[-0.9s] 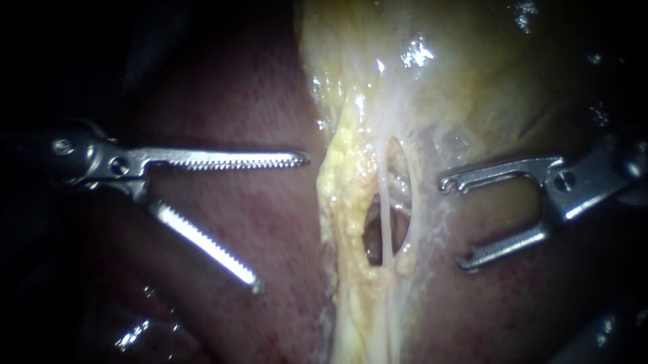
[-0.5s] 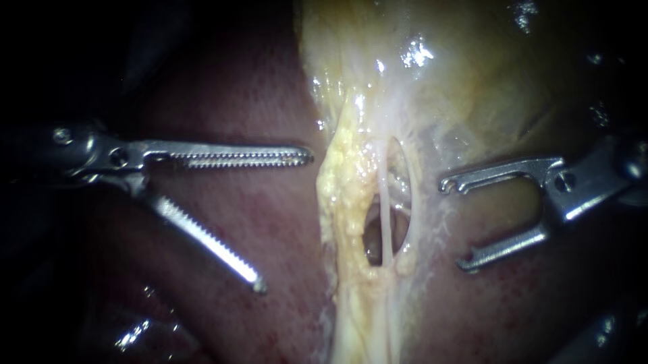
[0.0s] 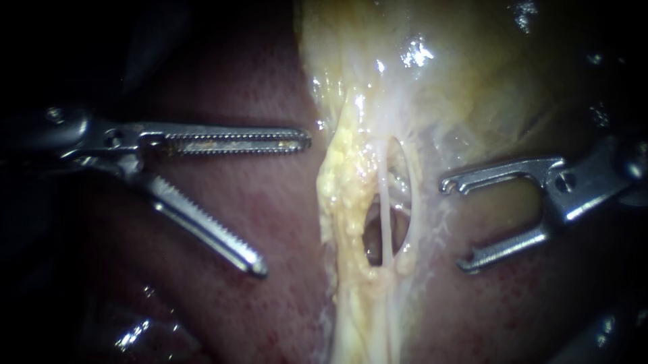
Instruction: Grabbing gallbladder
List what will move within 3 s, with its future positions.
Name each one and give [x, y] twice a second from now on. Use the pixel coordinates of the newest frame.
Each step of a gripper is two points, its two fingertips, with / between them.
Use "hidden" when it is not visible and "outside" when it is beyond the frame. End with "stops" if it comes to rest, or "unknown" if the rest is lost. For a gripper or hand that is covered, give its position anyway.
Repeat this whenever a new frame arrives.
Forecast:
left gripper: [310, 141]/[265, 273] [332, 136]/[294, 256] [339, 133]/[308, 239] [339, 143]/[317, 234] [338, 145]/[335, 211] [341, 148]/[341, 171] [339, 149]/[341, 164]

